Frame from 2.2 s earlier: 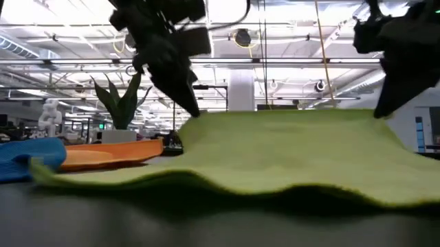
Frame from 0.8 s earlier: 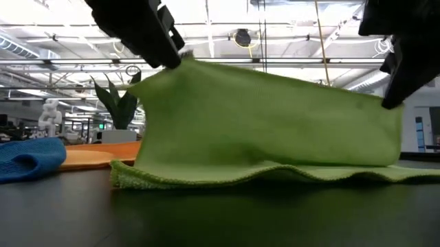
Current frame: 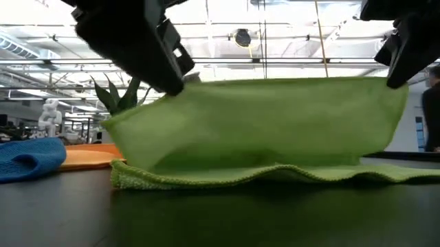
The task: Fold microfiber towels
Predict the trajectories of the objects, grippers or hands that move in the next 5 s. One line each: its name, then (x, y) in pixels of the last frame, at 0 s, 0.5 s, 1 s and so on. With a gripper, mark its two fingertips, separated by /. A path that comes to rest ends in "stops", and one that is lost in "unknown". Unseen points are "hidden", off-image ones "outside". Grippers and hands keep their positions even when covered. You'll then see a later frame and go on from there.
green microfiber towel: (261, 137) (264, 160) (265, 169) stops
left gripper: (175, 95)/(183, 87) (193, 91)/(174, 87) (209, 82)/(174, 81) (223, 70)/(182, 71) (236, 57)/(189, 62) (232, 68)/(183, 73) (223, 84)/(174, 90) (225, 85)/(175, 94) (226, 83)/(177, 92) (230, 75)/(182, 89) (230, 73)/(183, 88)
right gripper: (394, 88)/(388, 84) (424, 118)/(394, 86) (423, 126)/(383, 87) (402, 119)/(361, 89) (381, 111)/(338, 91) (367, 116)/(344, 105) (355, 123)/(357, 122) (349, 137)/(362, 132) (357, 147)/(378, 146) (354, 146)/(375, 146) (350, 145)/(370, 145)

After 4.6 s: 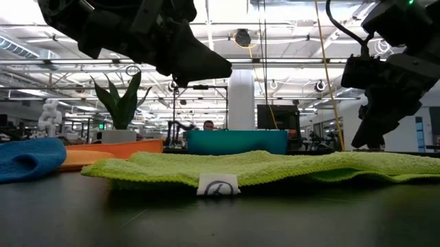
green microfiber towel: (265, 169) (265, 169) (265, 169) (265, 169) (265, 169) (265, 169) (265, 169) (268, 168) (274, 162) (274, 152) (266, 146)
left gripper: (230, 73)/(183, 88) (230, 73)/(183, 88) (230, 73)/(183, 88) (230, 73)/(183, 89) (230, 73)/(181, 90) (229, 72)/(181, 89) (233, 60)/(186, 80) (241, 57)/(192, 80) (266, 65)/(223, 87) (306, 73)/(285, 90) (313, 85)/(305, 85)
right gripper: (353, 146)/(375, 145) (349, 145)/(368, 145) (344, 139)/(363, 145) (343, 139)/(360, 146) (342, 137)/(352, 146) (357, 145)/(355, 125) (364, 155)/(362, 145) (351, 147)/(348, 142) (333, 121)/(329, 117) (313, 90)/(310, 86) (306, 75)/(302, 71)

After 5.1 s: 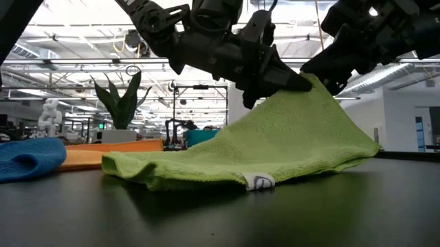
green microfiber towel: (264, 145) (256, 139) (246, 130) (235, 114) (225, 98) (222, 85) (220, 74) (225, 73) (223, 74) stops
left gripper: (312, 87)/(307, 84) (305, 76)/(301, 73) (296, 61)/(292, 57) (281, 29)/(277, 26) (262, 5)/(258, 2) (253, 0)/(249, 0) outside outside outside outside outside
right gripper: (305, 73)/(301, 69) (333, 108)/(340, 90) (339, 108)/(344, 94) (330, 86)/(326, 86) (303, 55)/(300, 60) (286, 42)/(291, 33) (290, 55)/(298, 46) (270, 62)/(278, 52) (257, 47)/(265, 58) (261, 34)/(267, 50) (261, 34)/(267, 50)

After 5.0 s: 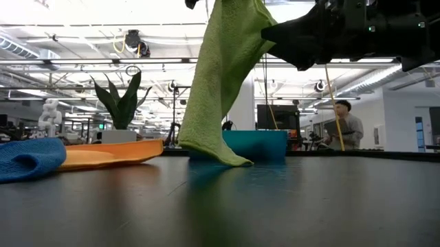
green microfiber towel: (221, 74) (221, 73) (221, 62) (221, 55) (219, 49) (210, 49) (212, 48) (221, 58) (229, 67) (237, 77) (227, 126)
right gripper: (261, 34)/(267, 50) (261, 31)/(267, 48) (269, 23)/(276, 20) (267, 20)/(272, 27) (263, 16)/(267, 31) (251, 5)/(260, 20) (258, 0)/(264, 5) outside outside outside (293, 46)/(296, 44)

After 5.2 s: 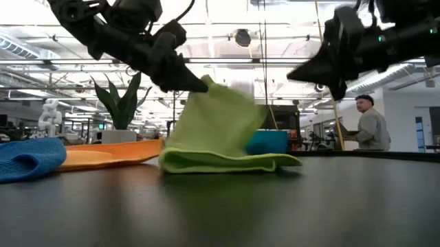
green microfiber towel: (217, 136) (210, 134) (211, 132) (212, 129) (212, 126) (212, 122) (211, 120) (208, 118) (209, 102) (210, 85) (176, 73)
left gripper: (208, 90)/(206, 86) (210, 87)/(208, 84) (211, 83)/(208, 80) (212, 80)/(209, 76) (213, 74)/(211, 71) (215, 68)/(212, 65) (215, 64)/(212, 61) (212, 67)/(210, 64) outside outside outside
right gripper: (287, 77)/(289, 74) (279, 80)/(280, 75) (257, 68)/(261, 69) (235, 56)/(243, 62) (229, 66)/(240, 72) (235, 91)/(247, 93) (240, 110)/(252, 108) (245, 102)/(247, 99) outside outside outside

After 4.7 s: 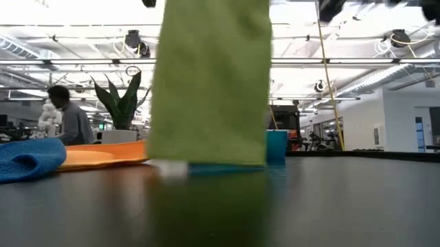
green microfiber towel: (210, 79) (153, 69) (184, 91) (179, 96) (175, 101) (172, 104) (172, 102) (197, 84) (216, 86) (218, 109) (221, 131)
left gripper: outside outside (197, 1)/(193, 0) (195, 13)/(192, 11) (194, 24)/(191, 21) (193, 30)/(190, 27) (192, 28)/(189, 25) outside outside outside (205, 103)/(203, 99)
right gripper: outside outside (237, 50)/(242, 60) (220, 57)/(230, 68) (202, 65)/(218, 77) (196, 65)/(211, 75) (206, 53)/(213, 55) outside outside outside (256, 92)/(260, 89)

